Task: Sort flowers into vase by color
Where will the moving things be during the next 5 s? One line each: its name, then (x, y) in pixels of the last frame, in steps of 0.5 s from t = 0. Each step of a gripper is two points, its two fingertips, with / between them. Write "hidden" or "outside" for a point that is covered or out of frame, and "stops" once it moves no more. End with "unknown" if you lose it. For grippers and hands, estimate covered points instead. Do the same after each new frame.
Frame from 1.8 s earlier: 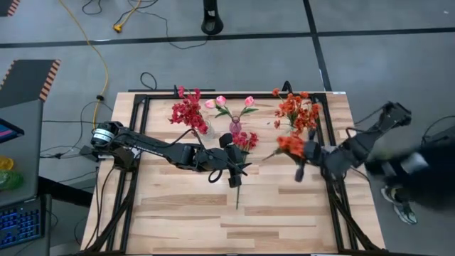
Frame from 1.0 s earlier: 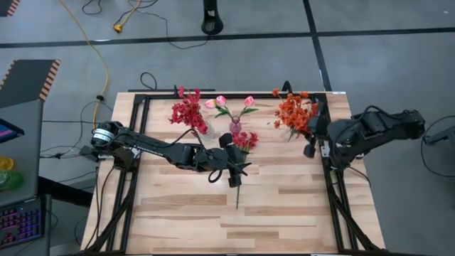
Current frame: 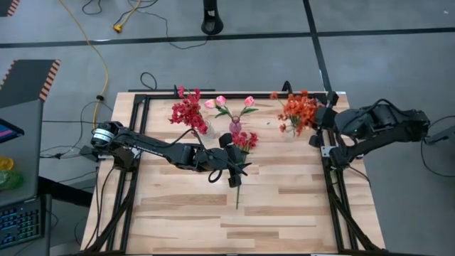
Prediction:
orange flower bunch: (301, 114) (300, 114) (299, 115) (299, 118) (299, 119) (300, 119) (300, 119) (301, 122) (302, 124) stops
robot's right gripper: (299, 115)/(300, 112) (295, 116)/(296, 113) (298, 117)/(300, 114) (294, 124)/(295, 122) (293, 127)/(295, 124) (293, 128)/(295, 125) (292, 128)/(296, 122) (293, 127)/(300, 117) (302, 123)/(309, 112) (307, 133)/(310, 121) (311, 140)/(310, 133)

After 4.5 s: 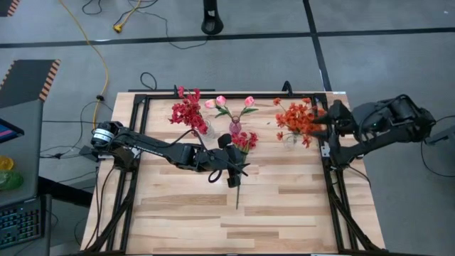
robot's right gripper: (307, 133)/(310, 121) (311, 140)/(310, 133) (303, 152)/(303, 151) (296, 166)/(295, 165) (290, 174)/(290, 172) (289, 179)/(288, 177) (292, 188)/(291, 186) (285, 182)/(284, 180) (285, 173)/(285, 172) (286, 162)/(285, 161) (284, 157)/(284, 155)

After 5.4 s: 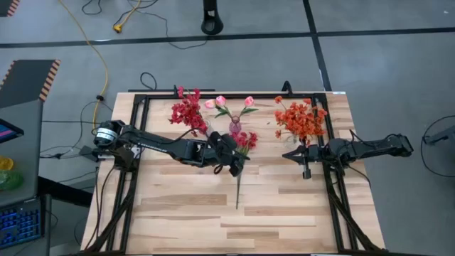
red flower bunch: (242, 155) (242, 155) (242, 155) (242, 155) (242, 155) (244, 155) (249, 154) (253, 153) (246, 152) (259, 154) (260, 154)
robot's left gripper: (238, 147)/(242, 153) (236, 151)/(242, 155) (238, 163)/(243, 166) (237, 163)/(244, 169) (237, 163)/(245, 168) (237, 162)/(241, 165) (240, 164)/(240, 164) (242, 162)/(242, 162) (228, 161)/(228, 161) (233, 156)/(233, 156) (259, 151)/(259, 151)

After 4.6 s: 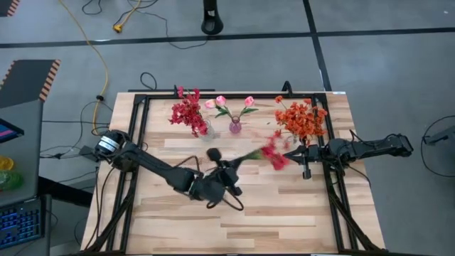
red flower bunch: (263, 155) (259, 154) (252, 150) (240, 142) (230, 133) (228, 121) (223, 115) (218, 112) (214, 114) stops
robot's left gripper: (241, 157)/(241, 157) (259, 151)/(259, 151) (232, 141)/(232, 141) (221, 136)/(221, 136) (220, 126)/(220, 126) (217, 119)/(217, 119) (216, 117)/(216, 118) (211, 115)/(213, 117) (205, 114)/(210, 119) (199, 122)/(205, 127) (203, 132)/(203, 132)

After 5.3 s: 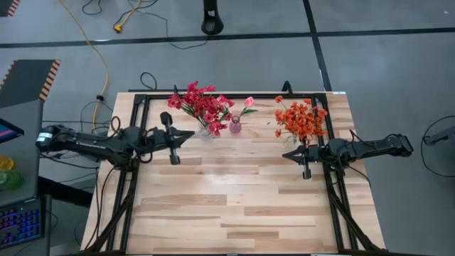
robot's left gripper: (195, 132)/(195, 132) (178, 134)/(178, 134) (175, 136)/(175, 136) (177, 148)/(177, 148) (178, 151)/(178, 151) (178, 148)/(178, 148) stops

